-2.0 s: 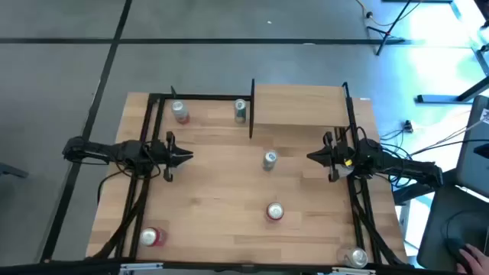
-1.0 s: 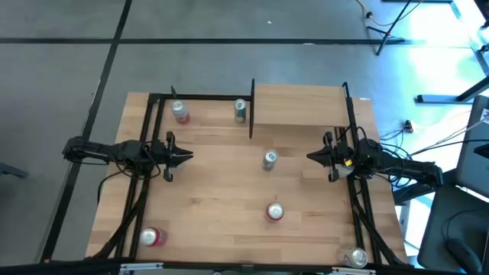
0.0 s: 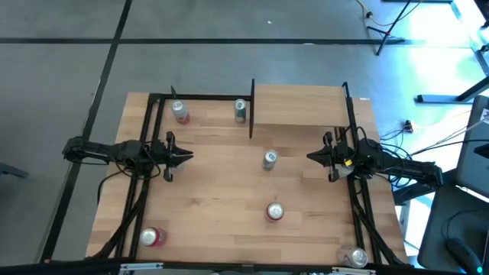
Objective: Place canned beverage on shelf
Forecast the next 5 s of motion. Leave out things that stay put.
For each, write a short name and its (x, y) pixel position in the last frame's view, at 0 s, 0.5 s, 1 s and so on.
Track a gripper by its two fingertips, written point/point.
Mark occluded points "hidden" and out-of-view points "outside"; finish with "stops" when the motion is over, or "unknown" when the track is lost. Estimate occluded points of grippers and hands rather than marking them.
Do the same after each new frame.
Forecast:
robot's left gripper: (193, 153)/(193, 156) (193, 153)/(193, 156) (184, 140)/(184, 142) (188, 143)/(188, 145) stops
robot's right gripper: (307, 156)/(307, 156) (307, 156)/(307, 156) (307, 155)/(307, 155) (306, 146)/(306, 146) (290, 138)/(290, 138) (273, 136)/(274, 131) (267, 156)/(269, 138) (267, 158)/(270, 140) (265, 165)/(268, 148) (266, 166)/(269, 147) (266, 163)/(268, 152)

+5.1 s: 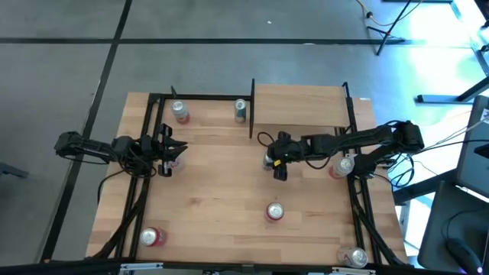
slim blue and silver can: (269, 160) (269, 151) (271, 121) (270, 103) (270, 92) (266, 94) stops
robot's left gripper: (187, 143)/(187, 146) (188, 144)/(188, 147) (193, 142)/(193, 145) (199, 138)/(200, 141) (199, 131)/(199, 133) stops
robot's right gripper: (267, 163)/(268, 153) (266, 153)/(267, 143) (269, 123)/(271, 111) (269, 100)/(271, 90) (267, 93)/(268, 83) (265, 99)/(265, 89) (263, 99)/(264, 90) (263, 102)/(264, 93) (259, 100)/(260, 87) (267, 95)/(269, 80) (288, 117)/(291, 102)

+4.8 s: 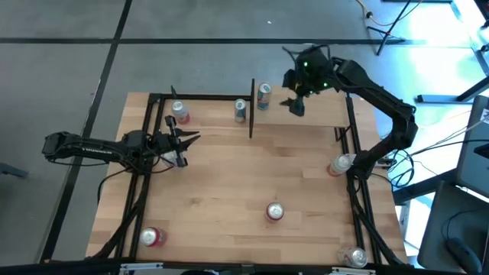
silver and red can: (339, 166) (339, 166) (339, 166) (339, 166) (339, 166) (339, 166) (340, 167) (339, 167) (326, 165) (307, 170) (298, 171)
robot's right gripper: (280, 105)/(283, 90) (301, 129)/(305, 115) (326, 148)/(334, 136) (335, 160)/(344, 151) (336, 164)/(346, 155) (335, 166)/(345, 157) (336, 169)/(347, 160) (339, 168)/(346, 161) (323, 167)/(328, 158) (305, 175)/(308, 165) (299, 176)/(302, 158)

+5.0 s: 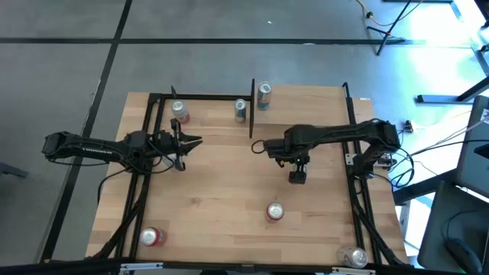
silver and red can: (298, 171) (297, 173) (297, 173) (297, 173) (297, 173) (296, 172) (294, 159) (291, 134) (287, 109) (286, 98) (286, 97)
robot's right gripper: (299, 176)/(302, 158) (305, 172)/(308, 152) (303, 176)/(307, 157) (297, 179)/(298, 160) (295, 181)/(297, 162) (294, 177)/(296, 165) (295, 166)/(296, 153) (300, 131)/(303, 117) (289, 109)/(293, 97) (283, 97)/(287, 87) (282, 99)/(287, 86)

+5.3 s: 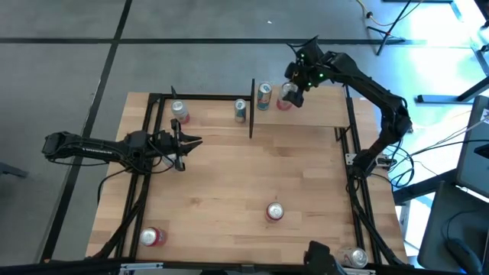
slim blue and silver can: (240, 111) (240, 111) (240, 111) (240, 111) (240, 111) (240, 111) (240, 111) (240, 111) (239, 112) (237, 117) (235, 122)
robot's left gripper: (202, 138)/(202, 141) (205, 139)/(206, 141) (218, 136)/(219, 139) (218, 130)/(219, 133) (219, 125)/(222, 132) (219, 124)/(224, 136) (221, 120)/(226, 131) (229, 106)/(238, 121) (233, 98)/(244, 110) (237, 101)/(246, 113) (238, 109)/(241, 115)
robot's right gripper: (284, 98)/(289, 85) (287, 115)/(289, 101) (285, 161)/(282, 144) (281, 171)/(278, 154) (285, 180)/(280, 164) stops

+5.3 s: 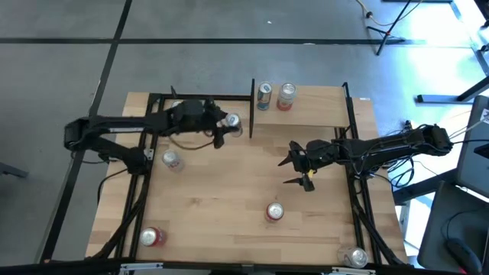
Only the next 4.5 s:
slim blue and silver can: (234, 125) (253, 123) (261, 113) (262, 107) stops
robot's left gripper: (234, 117)/(237, 125) (253, 115)/(254, 125) (268, 104)/(268, 113) (265, 100)/(265, 108) (265, 101)/(265, 109) (265, 99)/(267, 112) (264, 86)/(267, 103) (236, 100)/(241, 118) (200, 100)/(210, 113) (177, 98)/(188, 109)

